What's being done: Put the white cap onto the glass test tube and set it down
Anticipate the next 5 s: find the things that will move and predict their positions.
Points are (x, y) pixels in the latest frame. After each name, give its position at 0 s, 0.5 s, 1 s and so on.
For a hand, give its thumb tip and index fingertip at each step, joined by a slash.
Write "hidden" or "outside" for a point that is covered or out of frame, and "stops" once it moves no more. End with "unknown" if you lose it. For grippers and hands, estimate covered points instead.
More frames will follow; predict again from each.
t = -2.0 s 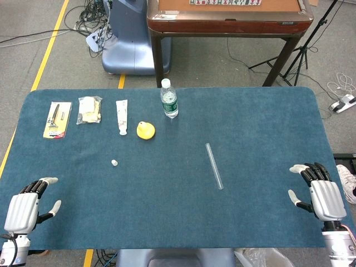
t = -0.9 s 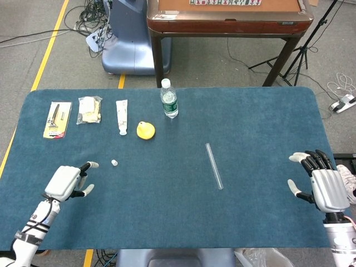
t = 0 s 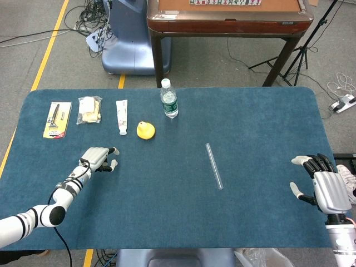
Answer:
small white cap: (115, 163) (115, 163) (117, 167) (118, 169) (120, 170) (124, 172) stops
left robot hand: (114, 162)/(118, 154) (110, 166)/(113, 160) (111, 170)/(115, 163) (111, 170)/(115, 164) (113, 173)/(116, 166) (119, 176)/(122, 170) (120, 176)/(125, 169) (119, 177)/(124, 167) (121, 178)/(126, 167) (123, 177)/(126, 169) (123, 176)/(125, 169)
right robot hand: (291, 183)/(292, 161) (292, 185)/(293, 162) (293, 186)/(294, 163) (294, 186)/(295, 164) (294, 186)/(295, 164) (295, 186)/(295, 164) (294, 186)/(296, 164) (295, 186)/(296, 164) (296, 187)/(297, 165) stops

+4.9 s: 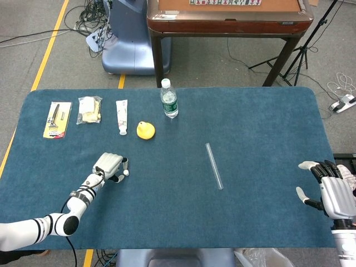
small white cap: (126, 172) (126, 172) (126, 172) (126, 170) (123, 173) (121, 176) (120, 177) (121, 179) stops
glass test tube: (215, 166) (215, 166) (215, 166) (215, 166) (215, 166) (215, 166) (215, 166) (215, 166) (210, 168) (203, 171) (198, 174)
left robot hand: (123, 176)/(125, 169) (125, 176)/(126, 170) (125, 175)/(127, 169) (125, 173)/(126, 167) (122, 176)/(123, 169) (120, 179)/(121, 172) (120, 181)/(120, 174) (120, 183)/(121, 176) stops
right robot hand: (298, 187)/(299, 166) (298, 188)/(299, 166) (298, 188)/(298, 166) (292, 188)/(291, 165) (263, 182)/(263, 148) (237, 170)/(235, 140) (226, 162)/(225, 141) (221, 161)/(220, 143) (212, 164)/(210, 145) (200, 172)/(198, 148) (196, 178)/(192, 151)

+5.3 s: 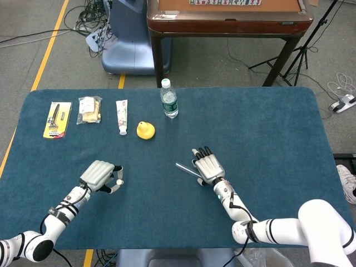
small white cap: (120, 182) (120, 183) (119, 183) (118, 183) (118, 184) (118, 185) (118, 184) (117, 182) (117, 166) (115, 153) (117, 148)
glass test tube: (198, 175) (201, 170) (200, 170) (199, 171) (199, 169) (199, 167) (199, 167) (198, 167) (193, 161) (181, 158) (168, 158)
left robot hand: (119, 185)/(120, 179) (119, 186)/(120, 179) (118, 186)/(120, 180) (117, 186)/(119, 180) (117, 187)/(118, 180) (117, 188)/(119, 181) (117, 187)/(118, 181) (116, 185)/(117, 179) (116, 169)/(116, 162) (114, 156)/(114, 149) (116, 152)/(116, 144)
right robot hand: (199, 179)/(194, 150) (204, 174)/(197, 148) (200, 174)/(191, 148) (194, 174)/(187, 148) (194, 173)/(187, 149) (195, 172)/(189, 150) (195, 173)/(189, 151) (194, 172)/(190, 152) (186, 166)/(184, 154) (171, 161)/(169, 155) (157, 160)/(155, 153)

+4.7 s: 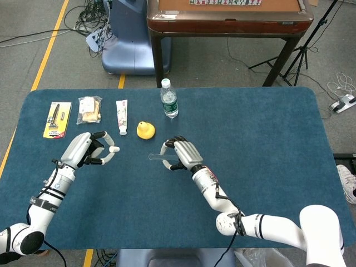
small white cap: (114, 149) (119, 148) (126, 151) (130, 154) (131, 155) (132, 156) (133, 157) (134, 157) stops
glass test tube: (174, 158) (164, 158) (157, 158) (158, 158) (158, 160) stops
left robot hand: (113, 153)/(113, 145) (118, 152)/(118, 144) (124, 154)/(125, 147) (129, 158)/(129, 150) (130, 159)/(130, 151) (130, 159)/(131, 152) (132, 161)/(132, 153) (133, 161)/(133, 153) stops
right robot hand: (164, 161)/(162, 154) (152, 159)/(150, 153) (147, 158)/(145, 151) (147, 160)/(146, 154) (146, 161)/(144, 154) (146, 162)/(144, 156) stops

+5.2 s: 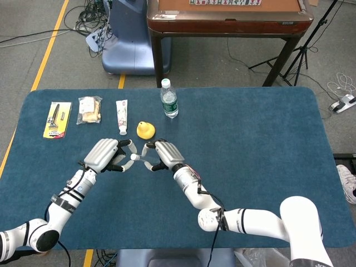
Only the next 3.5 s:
small white cap: (135, 157) (151, 160) (159, 166) (154, 172) (151, 176) stops
glass test tube: (160, 161) (175, 160) (183, 162) (177, 165) (174, 167) stops
left robot hand: (133, 161)/(135, 153) (127, 160)/(133, 138) (122, 159)/(127, 137) (119, 159)/(124, 137) (106, 160)/(110, 139) (78, 164)/(80, 144) (50, 175)/(48, 155) (37, 186)/(33, 165)
right robot hand: (145, 162)/(143, 156) (164, 163)/(162, 157) (176, 167)/(173, 162) (170, 168)/(165, 159) (178, 160)/(171, 143) (217, 153)/(210, 133) (260, 166)/(255, 147) (278, 175)/(274, 158)

